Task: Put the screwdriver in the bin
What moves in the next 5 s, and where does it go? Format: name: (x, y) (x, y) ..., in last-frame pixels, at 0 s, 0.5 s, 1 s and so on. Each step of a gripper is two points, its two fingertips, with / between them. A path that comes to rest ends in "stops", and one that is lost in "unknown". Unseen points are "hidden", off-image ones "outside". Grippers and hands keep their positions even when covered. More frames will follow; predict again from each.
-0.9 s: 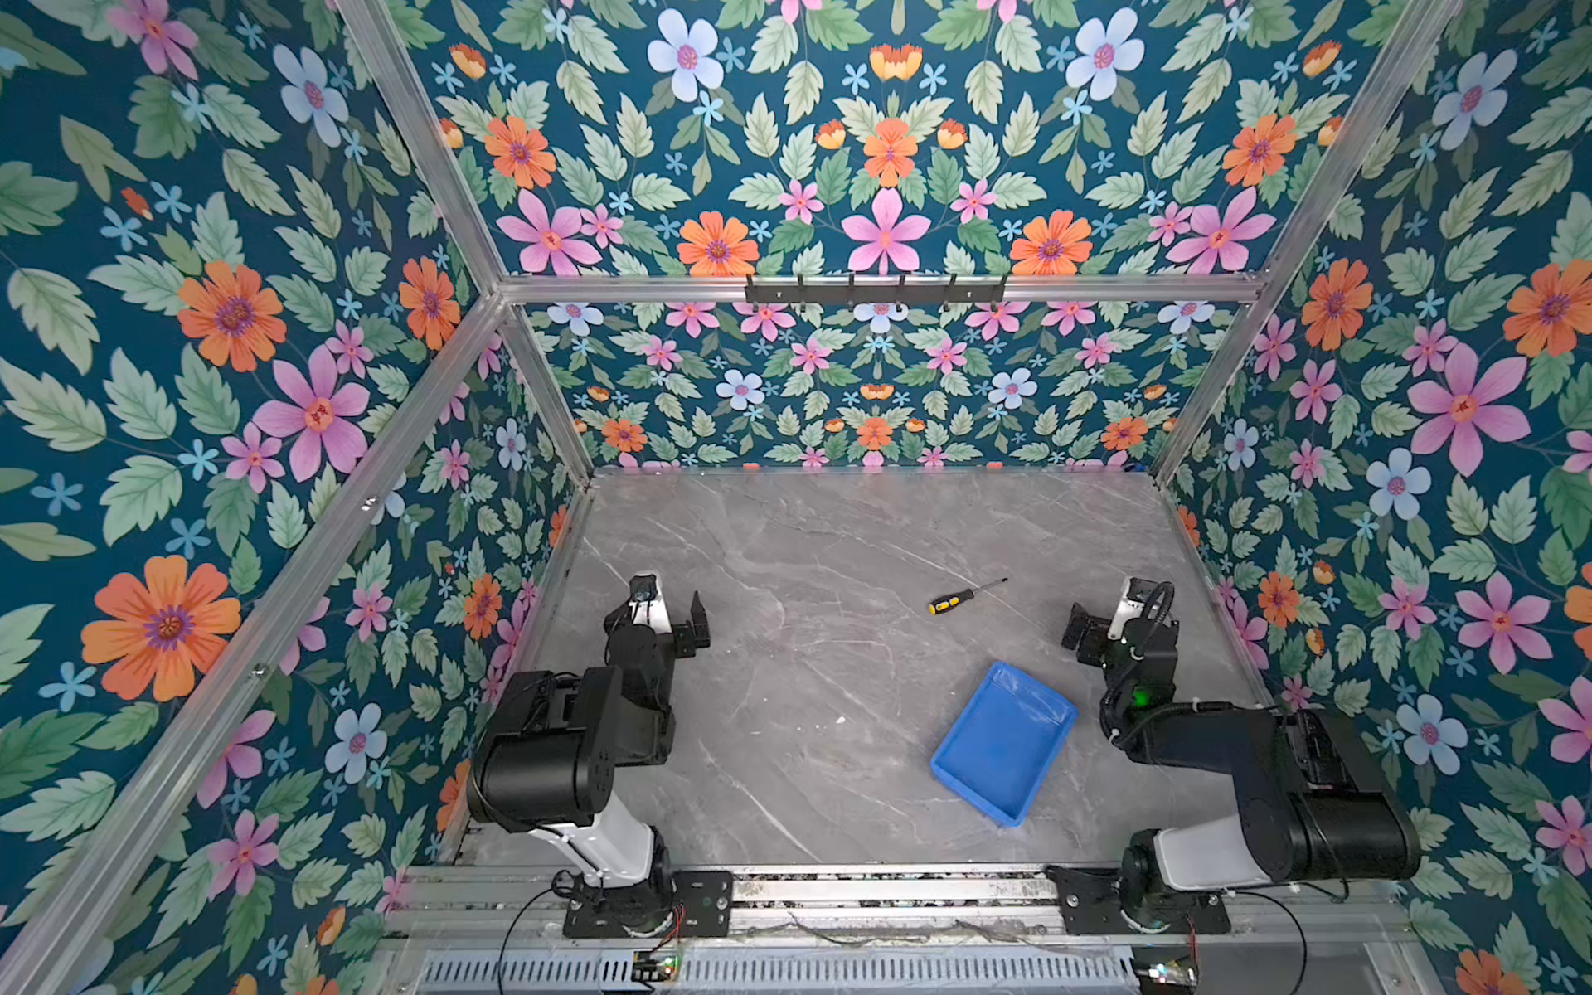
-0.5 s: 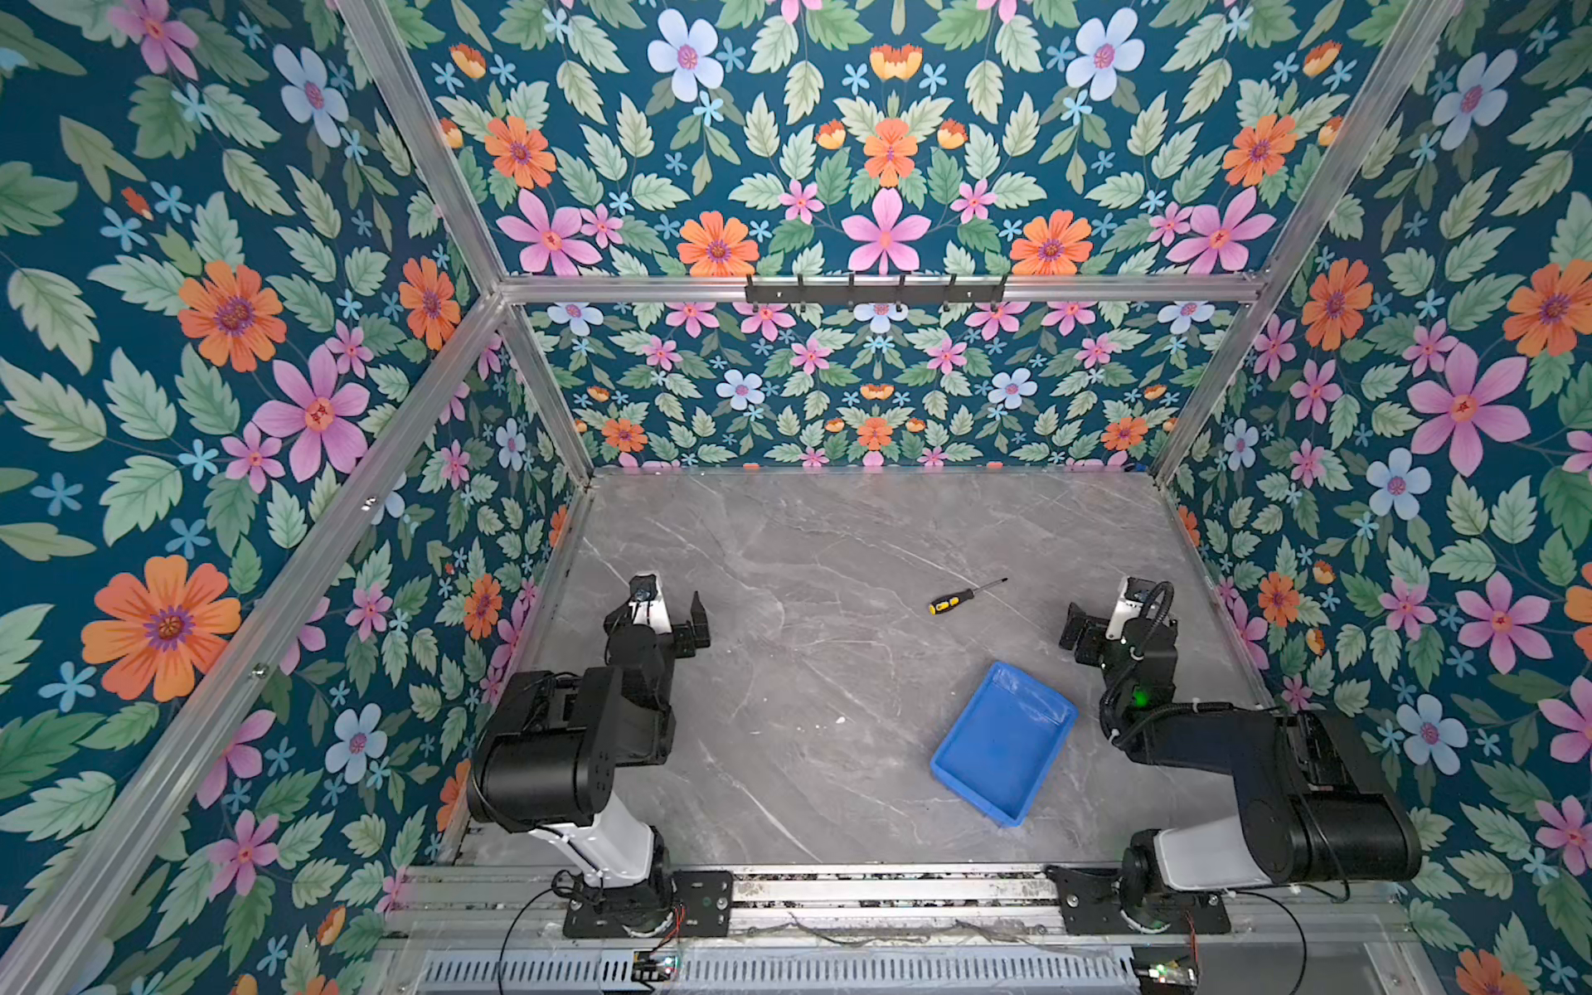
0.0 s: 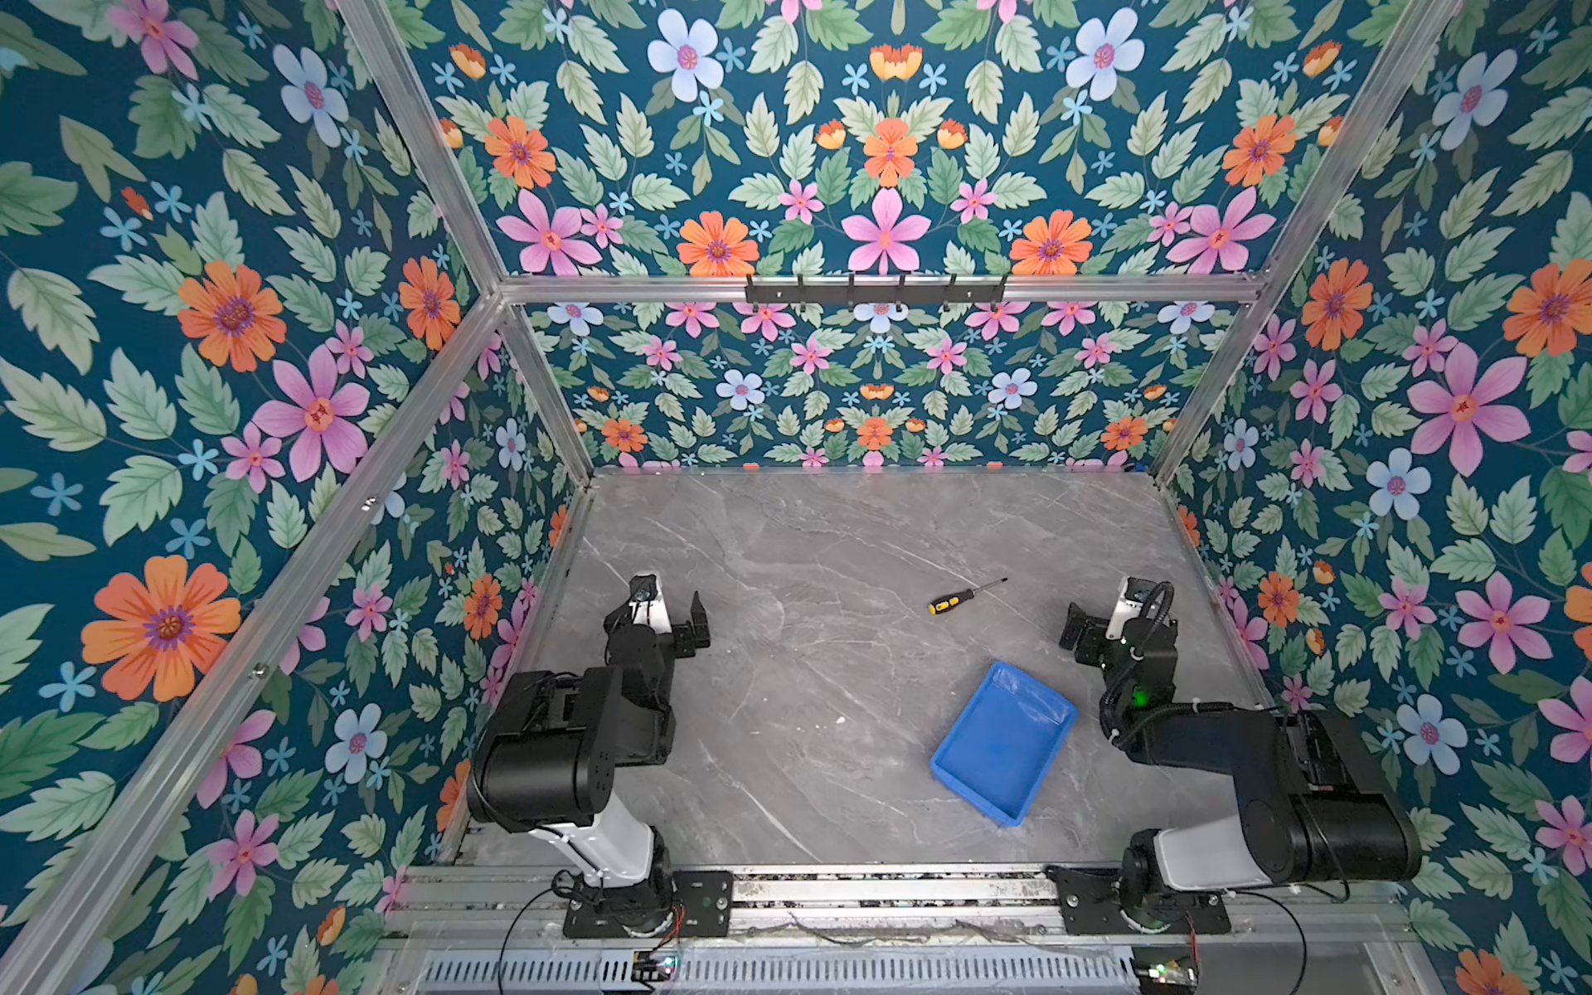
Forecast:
black and yellow screwdriver: (965, 597) (965, 597) (965, 597) (965, 597) (965, 597) (965, 597) (968, 600) (976, 608) (992, 629) (1012, 688) (1019, 731)
left gripper: (617, 604)/(696, 592) (627, 592)/(709, 577) (754, 567)/(816, 602) (791, 592)/(839, 645) (807, 605)/(848, 665) (808, 608)/(848, 668) (808, 612)/(851, 672) (808, 615)/(851, 677) (814, 623)/(857, 689) (818, 650)/(850, 720) (827, 654)/(854, 728)
right gripper: (1072, 604)/(1159, 617) (1082, 582)/(1169, 595) (1074, 585)/(1151, 587) (1000, 576)/(1047, 596) (963, 575)/(996, 602) (955, 582)/(983, 606) (963, 597)/(973, 605) (969, 604)/(981, 611) (984, 626)/(997, 634) (1003, 686)/(1017, 691) (1009, 731)/(1024, 736)

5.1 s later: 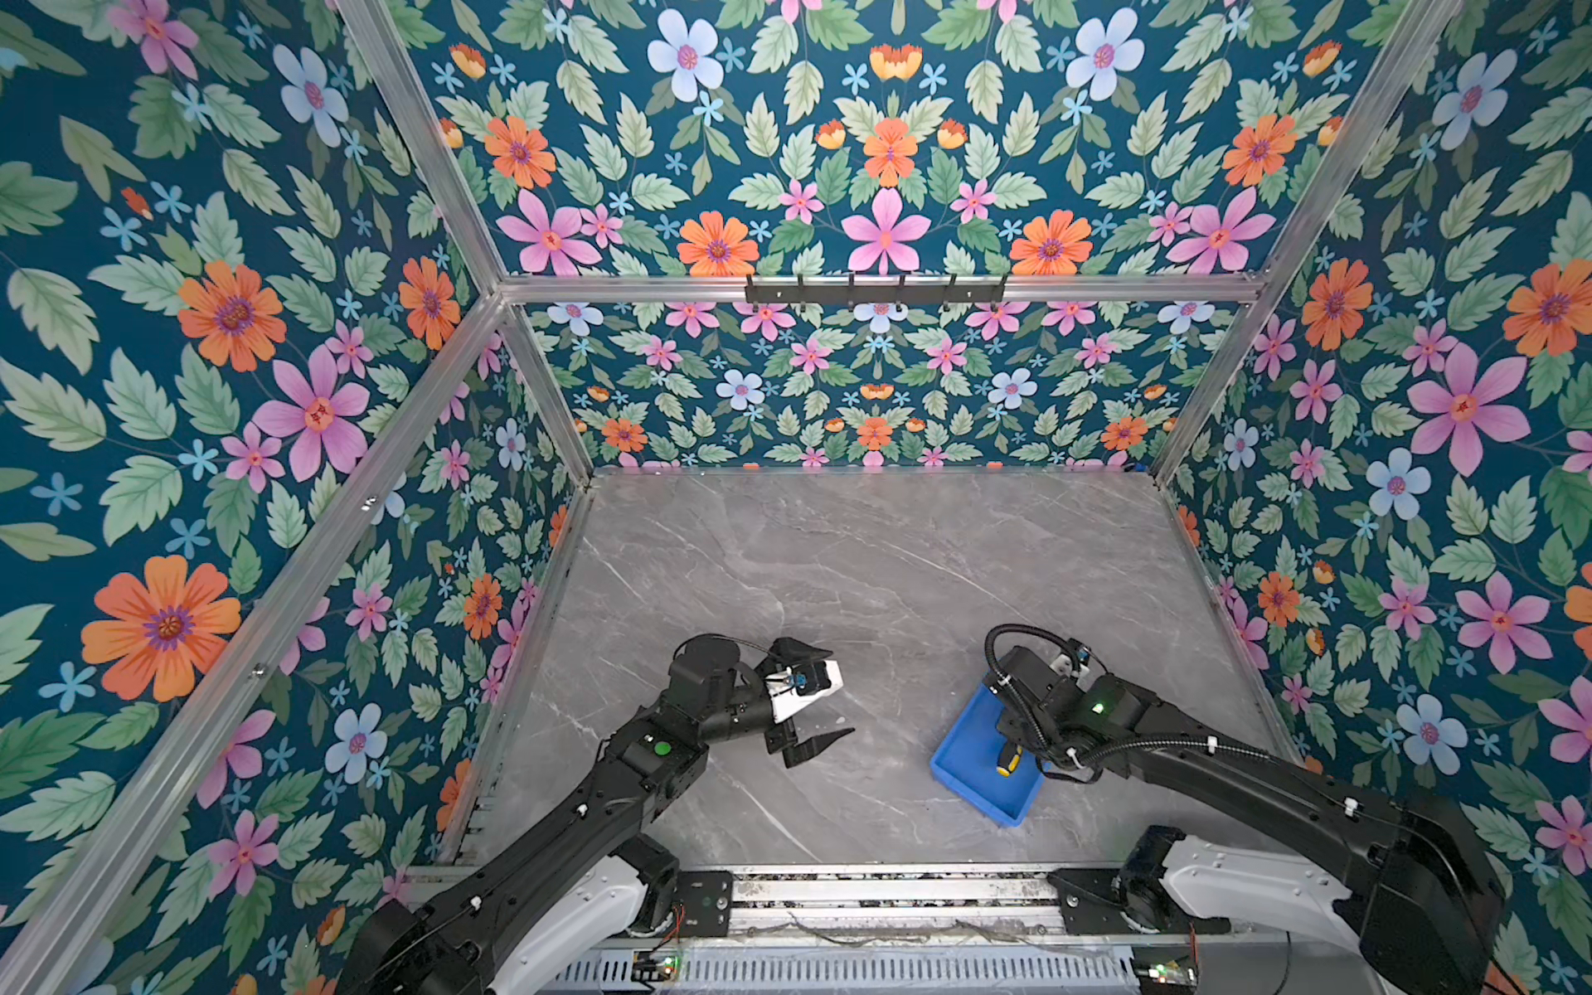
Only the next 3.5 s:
black and yellow screwdriver: (1020, 739) (1002, 746) (992, 744) stops
left gripper: (828, 654)/(856, 729) (831, 659)/(856, 734) (831, 659)/(856, 734) (793, 616)/(841, 672) (716, 609)/(779, 633) (637, 619)/(711, 622) (619, 607)/(694, 599) (617, 602)/(696, 592)
right gripper: (1010, 739)/(1025, 744) (995, 744)/(1010, 751) (980, 736)/(1010, 754) (988, 693)/(1031, 714) (1025, 636)/(1089, 648) (1072, 609)/(1152, 617) stops

